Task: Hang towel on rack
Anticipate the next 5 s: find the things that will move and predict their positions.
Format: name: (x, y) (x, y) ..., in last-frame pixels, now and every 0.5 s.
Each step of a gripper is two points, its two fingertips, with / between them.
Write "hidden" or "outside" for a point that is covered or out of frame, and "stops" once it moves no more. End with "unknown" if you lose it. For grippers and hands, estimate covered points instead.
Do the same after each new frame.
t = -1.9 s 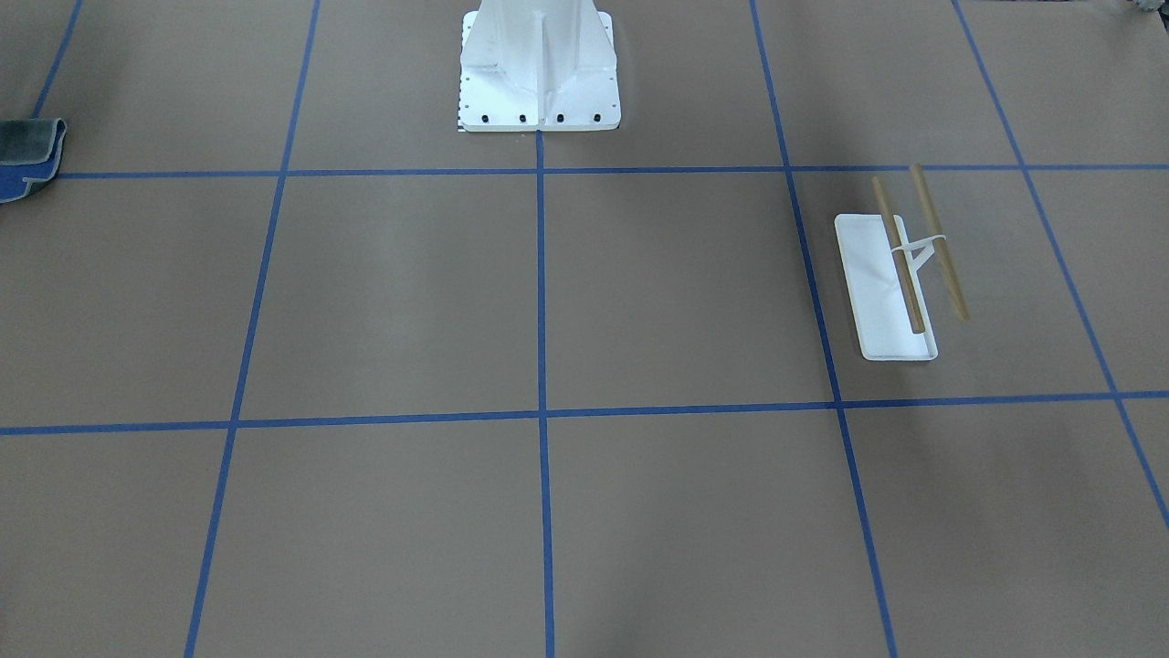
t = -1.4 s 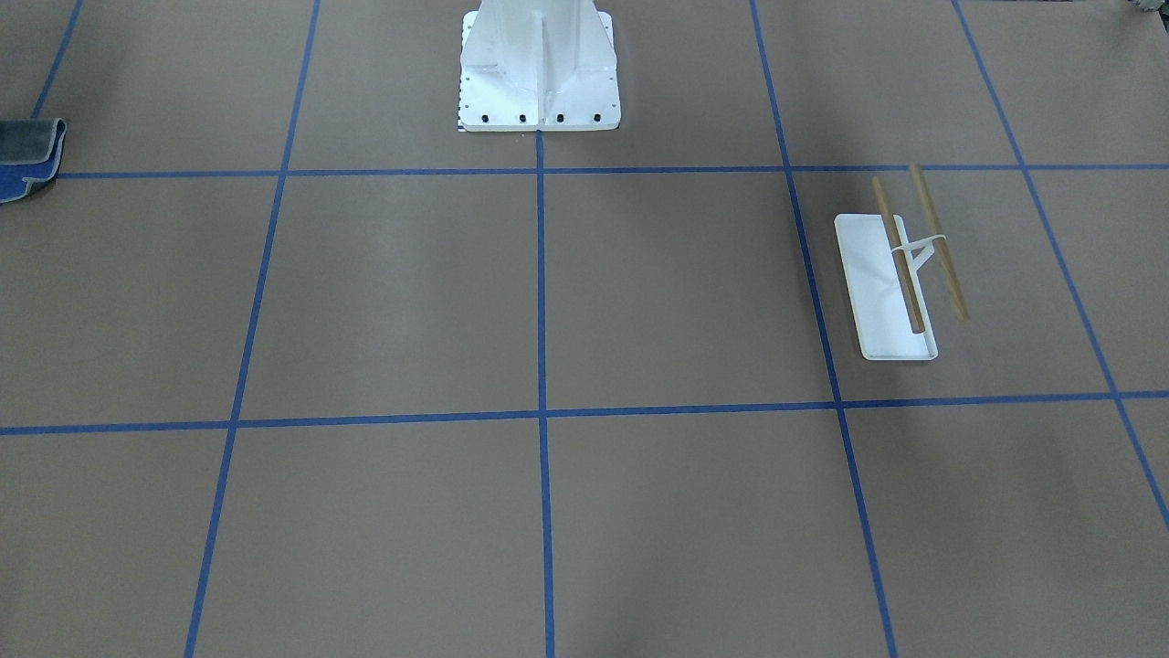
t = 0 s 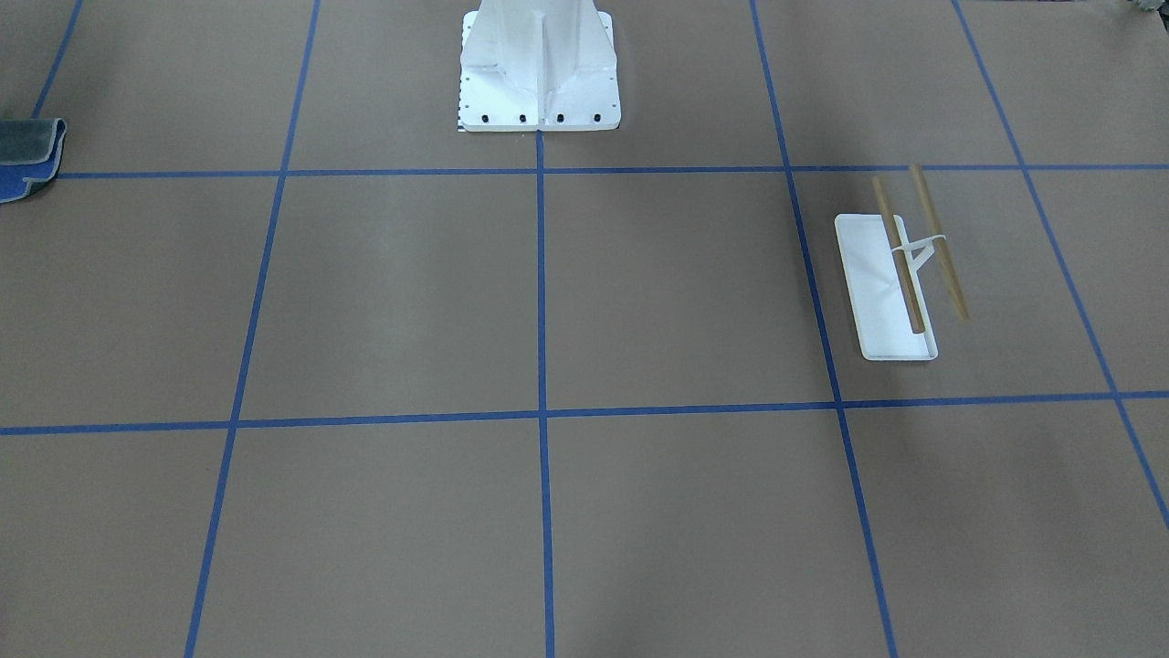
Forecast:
blue and grey towel: (18, 159) (22, 162) (26, 165) (29, 168) (27, 207) (26, 246) (24, 286) (120, 275) (220, 262) (302, 252) (365, 245)
robot's left gripper: outside outside outside outside outside outside outside (1081, 340)/(1037, 361) (892, 337)/(843, 363) (744, 313)/(692, 344) (671, 302)/(617, 336)
robot's right gripper: outside outside outside outside outside outside outside (78, 182)/(75, 184) (206, 179)/(202, 180) (298, 181)/(294, 182) (366, 165)/(363, 166)

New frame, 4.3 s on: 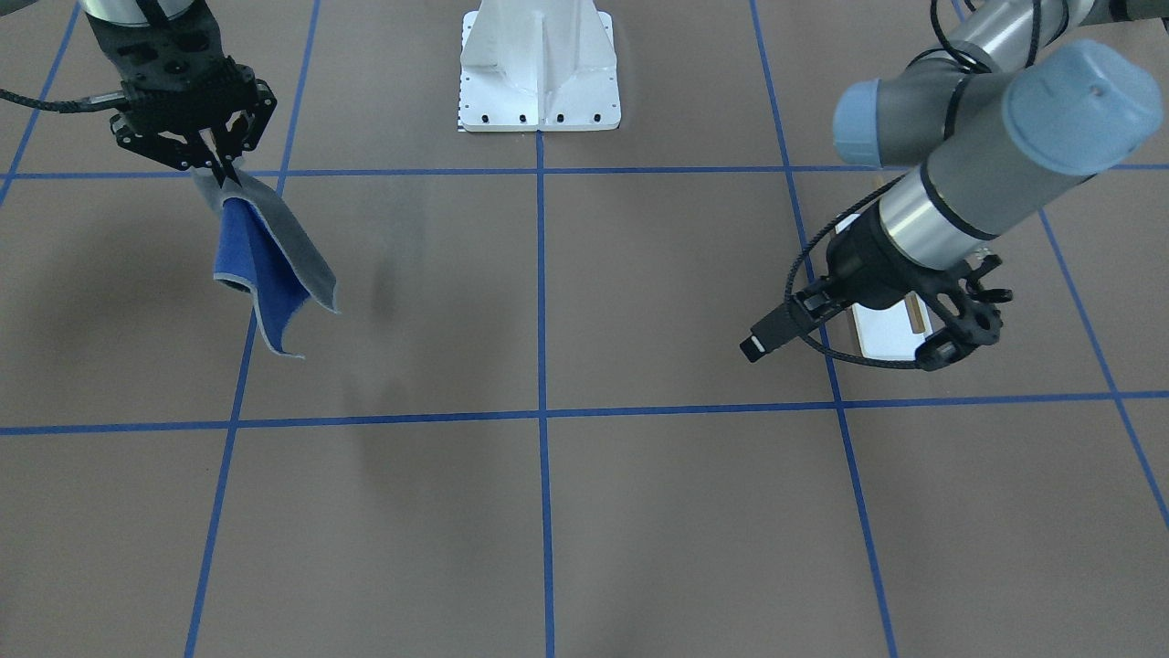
blue and grey towel: (270, 256) (333, 248) (396, 241) (436, 233) (453, 223) (456, 208) (458, 194) (455, 188) (452, 186) (461, 253) (471, 321)
robot's left gripper: (803, 324)/(752, 353) (705, 307)/(652, 341) (635, 296)/(579, 332) (573, 279)/(514, 315) (552, 269)/(492, 306) (529, 263)/(465, 299) (499, 271)/(432, 308) (491, 272)/(429, 304) (474, 279)/(439, 297) (457, 289)/(457, 289) (460, 292)/(460, 292)
robot's right gripper: (239, 185)/(235, 186) (340, 171)/(337, 173) (380, 162)/(377, 163) (421, 158)/(417, 159) (430, 158)/(427, 159) (435, 148)/(432, 149) (446, 130)/(443, 131) (442, 121)/(439, 122) (438, 118)/(436, 120) (439, 118)/(437, 119) (428, 105)/(422, 107)

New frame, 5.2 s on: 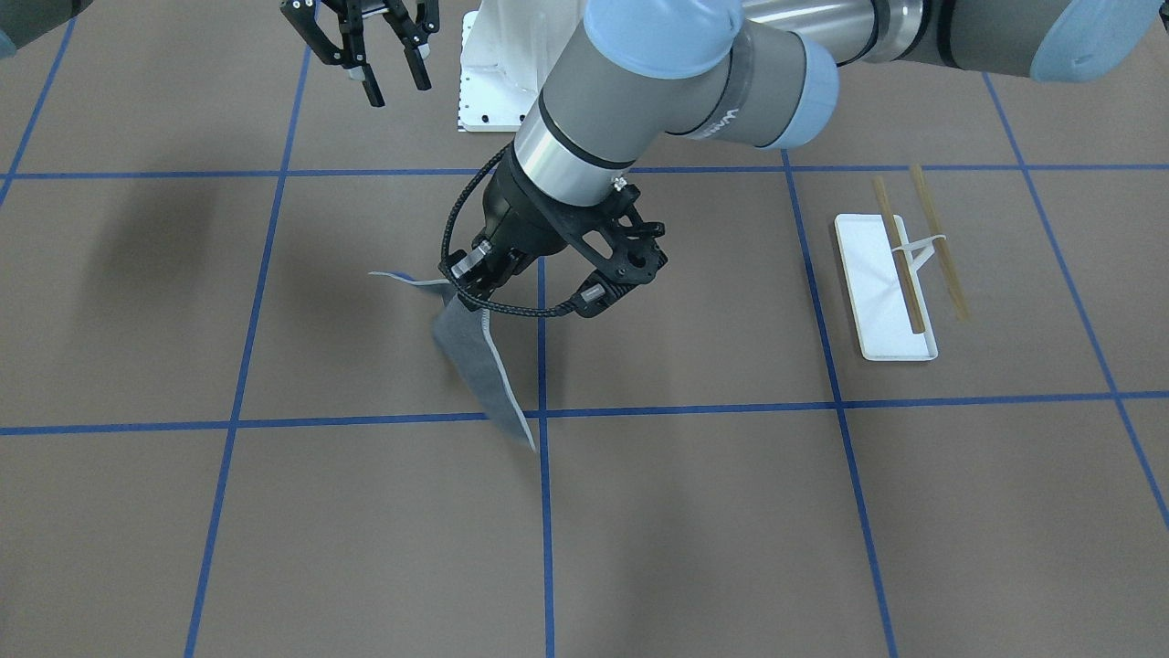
blue and grey towel: (475, 349) (548, 337) (635, 317) (747, 284) (828, 263) (866, 260) (905, 256) (920, 245) (931, 243) (931, 245) (899, 252)
robot's left gripper: (468, 300)/(468, 300) (531, 312)/(531, 312) (688, 264)/(688, 264) (809, 216)/(809, 216) (906, 197)/(906, 197) (950, 197)/(950, 197) (995, 181)/(995, 181) (1041, 174)/(1041, 174) (1066, 195)/(1066, 195) (1078, 205)/(1077, 205) (1126, 215)/(1084, 215)
robot's right gripper: (428, 91)/(393, 104) (405, 78)/(321, 106) (272, 133)/(173, 161) (83, 193)/outside outside outside outside outside outside stops

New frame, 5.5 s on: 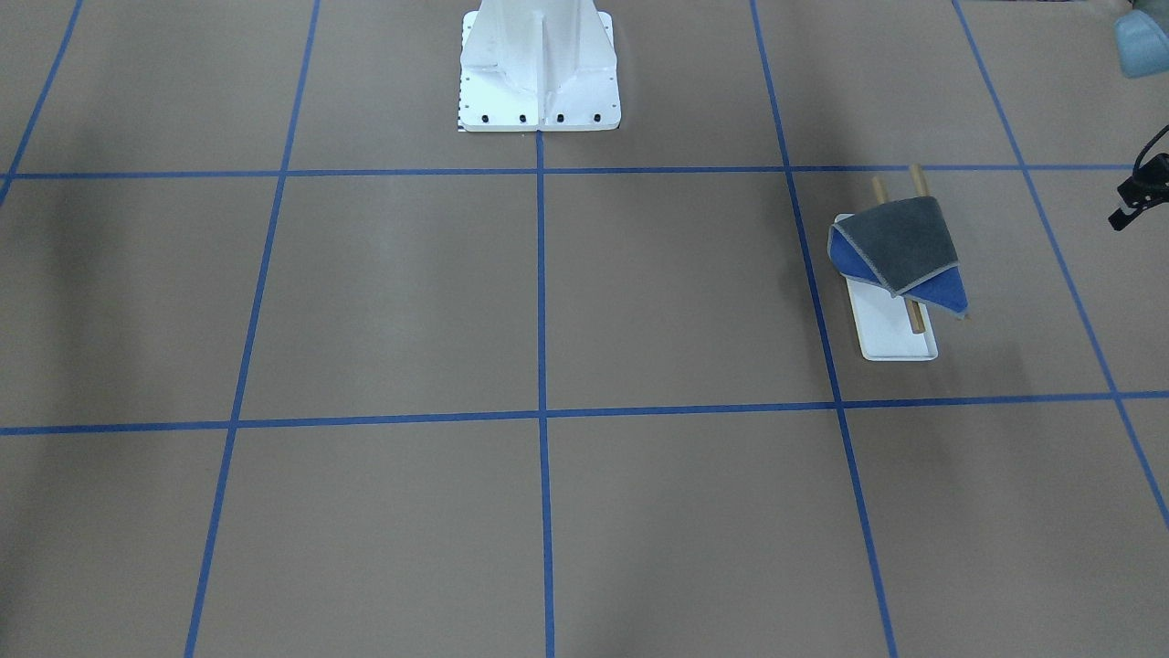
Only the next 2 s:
robot's left gripper: outside/(1117, 227) outside outside stops

